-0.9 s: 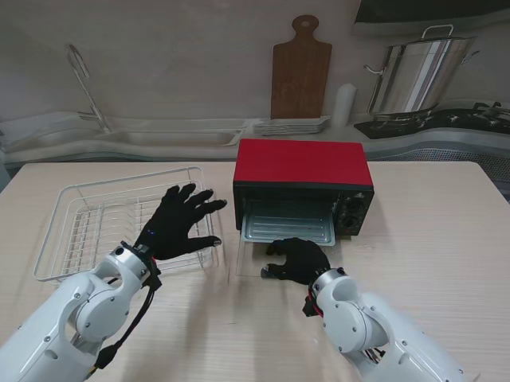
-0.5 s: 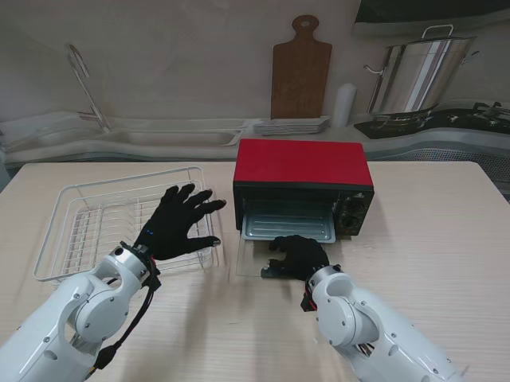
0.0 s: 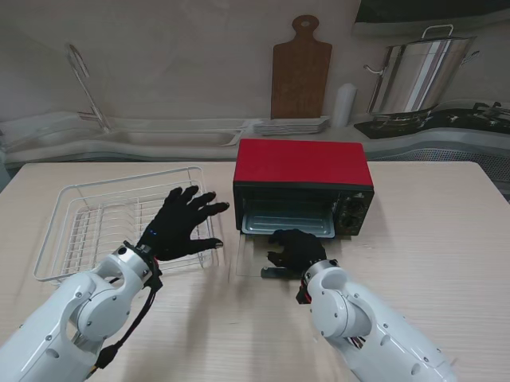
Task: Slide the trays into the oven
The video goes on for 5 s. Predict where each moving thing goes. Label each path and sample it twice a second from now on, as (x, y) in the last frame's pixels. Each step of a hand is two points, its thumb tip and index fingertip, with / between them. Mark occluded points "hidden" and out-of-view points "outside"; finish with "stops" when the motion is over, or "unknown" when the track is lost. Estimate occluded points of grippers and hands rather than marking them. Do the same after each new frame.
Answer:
metal baking tray: (288, 215) (288, 207) (288, 201) (288, 197) stops
glass oven door: (288, 258) (288, 258) (288, 258) (288, 258) (288, 258) (288, 258) (288, 258) (288, 258) (288, 258) (289, 251) (289, 239)
right hand: (269, 255)/(269, 240) (265, 244)/(269, 229) (261, 234)/(268, 220) (259, 229)/(268, 215) (257, 228)/(268, 213) (265, 250)/(268, 234) (268, 290)/(264, 271) (267, 309)/(265, 284) (268, 317)/(267, 288) (271, 307)/(271, 275) (274, 289)/(276, 255)

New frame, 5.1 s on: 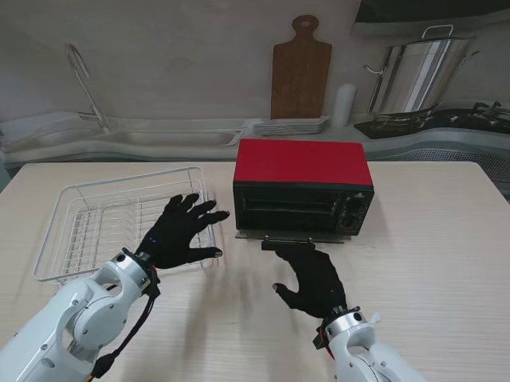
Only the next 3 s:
glass oven door: (289, 237) (289, 216) (289, 209) stops
left hand: (222, 254)/(229, 213) (221, 254)/(228, 214) (220, 254)/(227, 214) (219, 255)/(226, 214) (225, 255)/(222, 214) (237, 264)/(232, 227) (239, 274)/(234, 236)
right hand: (274, 286)/(277, 251) (273, 250)/(279, 219) (271, 232)/(265, 205) (271, 236)/(265, 205) (269, 263)/(272, 232) (274, 284)/(272, 246) (282, 291)/(280, 250)

